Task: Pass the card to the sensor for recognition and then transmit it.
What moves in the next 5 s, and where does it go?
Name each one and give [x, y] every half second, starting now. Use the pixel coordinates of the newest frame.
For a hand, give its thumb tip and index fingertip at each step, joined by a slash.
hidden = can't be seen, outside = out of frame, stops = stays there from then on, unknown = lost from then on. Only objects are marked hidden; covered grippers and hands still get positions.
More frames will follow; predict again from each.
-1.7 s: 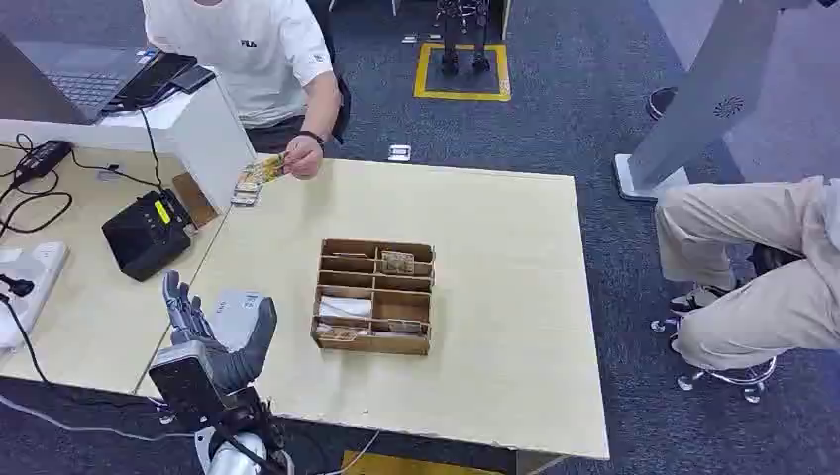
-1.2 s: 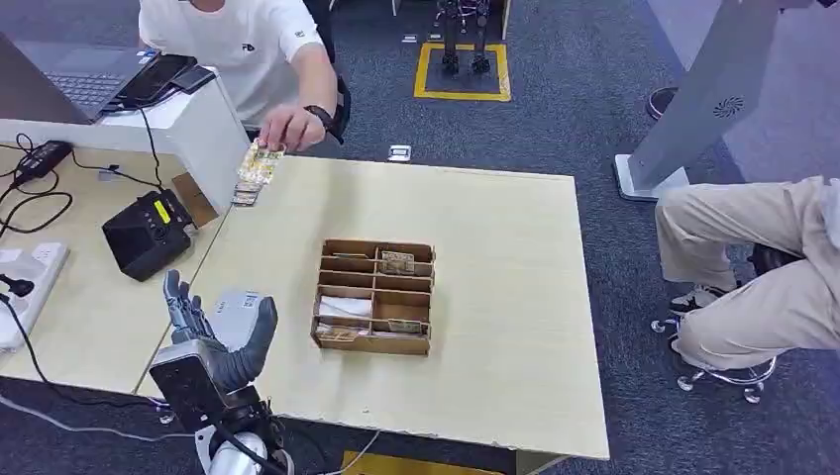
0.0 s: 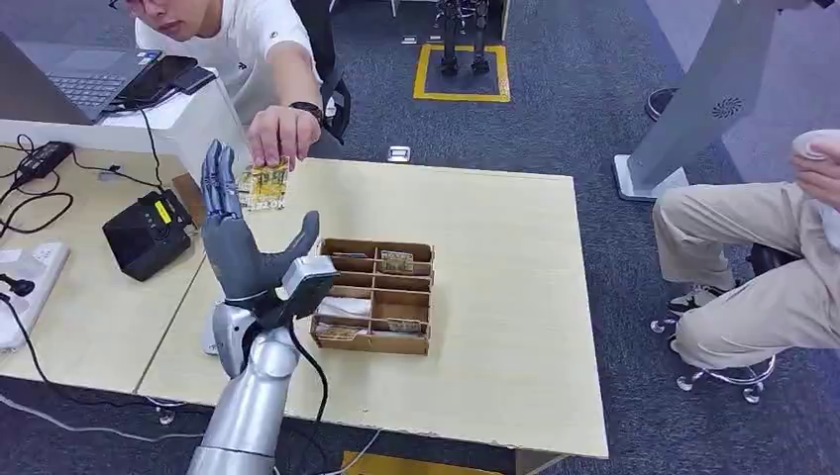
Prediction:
yellow printed card: [268, 181] [269, 185] [271, 189] [272, 191] [248, 193] [213, 206] [217, 233] [244, 264] [261, 284] [265, 292] [257, 294]
gray card reader: [236, 323] hidden hidden hidden [236, 323] [236, 323] [236, 323] [236, 323] [236, 323] [244, 324] [264, 326]
gray robot hand: [312, 214]/[217, 142] [301, 207]/[237, 152] [290, 201]/[258, 161] [278, 193]/[270, 173] [256, 191]/[256, 179] [219, 205]/[220, 192] [218, 232]/[218, 218] [245, 262]/[241, 250] [262, 283]/[255, 270] [266, 292]/[258, 279] [260, 293]/[254, 280]
human hand on the left: [255, 156]/[260, 165] [260, 158]/[268, 168] [266, 159]/[276, 171] [283, 173]/[289, 188] [314, 210]/[318, 221] [329, 229]/[334, 237] [329, 230]/[335, 237] [329, 230]/[335, 237] [289, 249]/[295, 259] [250, 271]/[259, 283] [256, 275]/[267, 290]
human hand on the right: [811, 143]/[793, 157] [808, 148]/[788, 160] [806, 153]/[783, 163] [808, 158]/[786, 168] [825, 187]/[814, 197] outside outside [795, 249]/[776, 269] [791, 252]/[772, 272] [784, 255]/[767, 275] [779, 256]/[763, 277]

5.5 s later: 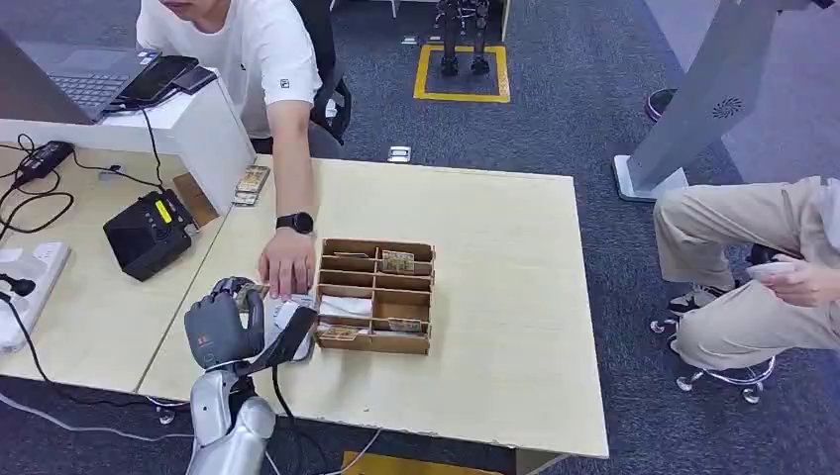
yellow printed card: [249, 295] [262, 313] [270, 317] [275, 320] [279, 321] [282, 321] [284, 312] [276, 264] [286, 214] [305, 190] [306, 193]
gray robot hand: [253, 294]/[249, 282] [268, 308]/[263, 297] [278, 313]/[270, 301] [283, 315]/[276, 302] [286, 317]/[279, 304] [291, 318]/[284, 304] [293, 310]/[285, 296] [286, 263]/[275, 249] [297, 213]/[286, 196] [318, 200]/[299, 171] [325, 231]/[284, 177]
human hand on the left: [262, 279]/[274, 297] [261, 279]/[269, 297] [262, 279]/[269, 297] [262, 279]/[269, 297] [262, 279]/[270, 297] [263, 278]/[270, 297] [264, 277]/[271, 295] [268, 255]/[279, 275] [289, 213]/[302, 227] [301, 198]/[316, 208] [287, 231]/[300, 245]
human hand on the right: [774, 257]/[759, 278] [770, 257]/[753, 278] [767, 257]/[749, 277] [764, 257]/[745, 277] [760, 259]/[743, 278] [775, 242]/[757, 263] [796, 213]/[776, 233] [776, 172]/[754, 181] [744, 124]/[722, 135] [739, 115]/[715, 122] outside

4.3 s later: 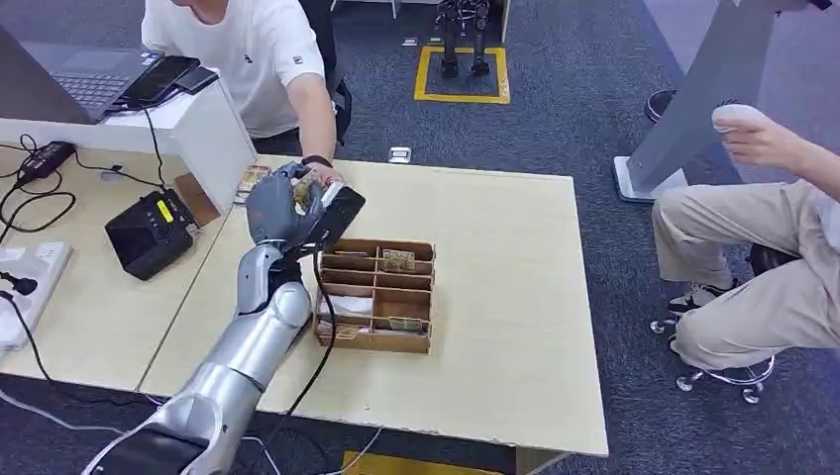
yellow printed card: [304, 189] [306, 192] [307, 195] [309, 196] [310, 189] [311, 182] [284, 176] [276, 178] stops
gray robot hand: [315, 188]/[304, 168] [323, 219]/[289, 175] [330, 249]/[275, 181] [344, 284]/[278, 196] [386, 332]/[358, 243] [427, 380]/[438, 290] [421, 361]/[448, 287] [400, 346]/[437, 281] [394, 346]/[430, 289] [378, 338]/[412, 283] [364, 332]/[396, 278]
human hand on the left: [307, 185]/[323, 193] [293, 218]/[306, 230] [279, 251]/[290, 268] [270, 269]/[279, 289] [280, 231]/[290, 246] [291, 193]/[301, 203] [265, 152]/[264, 172] [239, 181]/[244, 199] [231, 188]/[241, 201] [228, 186]/[241, 199] [240, 176]/[255, 189]
human hand on the right: [739, 115]/[715, 122] outside outside outside outside outside outside [830, 159]/[811, 165] [820, 171]/[803, 182] [816, 186]/[791, 194] [826, 177]/[806, 184]

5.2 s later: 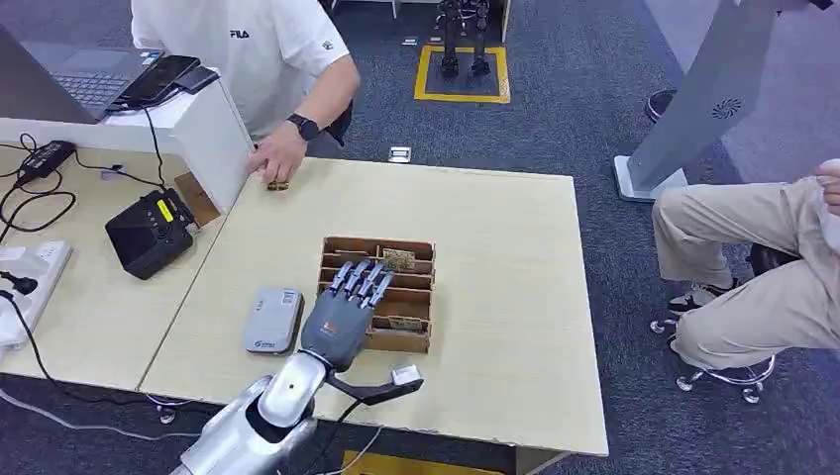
yellow printed card: hidden hidden hidden hidden hidden [337, 335] hidden hidden hidden [354, 333] [354, 333]
wooden compartment organizer: [374, 297] [374, 297] [374, 297] [374, 297] [374, 297] [377, 297] [384, 297] [392, 300] stops
gray robot hand: [358, 331]/[391, 276] [371, 340]/[400, 279] [384, 350]/[408, 282] [395, 359]/[416, 286] [401, 363]/[424, 290] [399, 363]/[425, 292] [386, 355]/[415, 287] [372, 340]/[400, 274] [365, 337]/[392, 277] [364, 340]/[386, 276] [363, 342]/[382, 274]
human hand on the left: [248, 171]/[265, 182] [252, 175]/[267, 187] [256, 180]/[268, 191] [264, 192]/[278, 200] [294, 234]/[324, 228] [317, 260]/[356, 245] [330, 263]/[365, 246] [336, 268]/[370, 249] [335, 265]/[360, 252] [333, 265]/[350, 258] [333, 267]/[349, 261]
human hand on the right: [833, 167]/[819, 175] outside outside outside outside [832, 168]/[816, 175] [825, 178]/[802, 186] [818, 192]/[791, 200] [807, 199]/[780, 207] stops

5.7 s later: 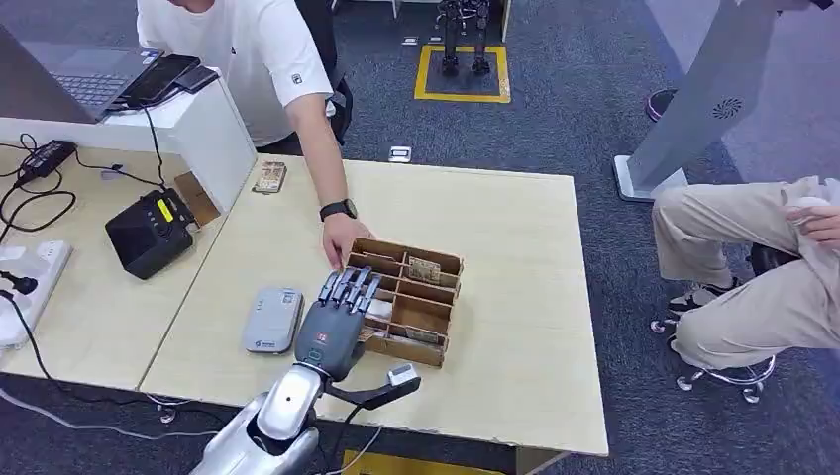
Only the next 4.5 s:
yellow printed card: [353, 333] [353, 332] [353, 331] [346, 293] [340, 256] [339, 213] [357, 160] [348, 155] [323, 152] [283, 161]
gray robot hand: [361, 342]/[379, 277] [358, 339]/[369, 300] [357, 336]/[369, 318] [345, 297]/[350, 281] [334, 258]/[331, 244] [329, 214]/[320, 202] [347, 161]/[333, 149] [345, 157]/[328, 144] [347, 160]/[312, 133] [337, 178]/[280, 140]
human hand on the left: [336, 269]/[350, 261] [339, 270]/[353, 260] [337, 269]/[352, 261] [336, 265]/[352, 259] [335, 261]/[353, 257] [331, 241]/[350, 241] [326, 163]/[345, 178] [346, 140]/[377, 164] [339, 144]/[347, 171] [283, 149]/[290, 171]
human hand on the right: [814, 207]/[787, 215] [811, 213]/[785, 219] [807, 211]/[781, 219] [813, 163]/[781, 171] [819, 114]/[781, 123] [811, 75]/[770, 85] [758, 74]/[725, 90] [756, 77]/[722, 93] [765, 73]/[725, 91] outside

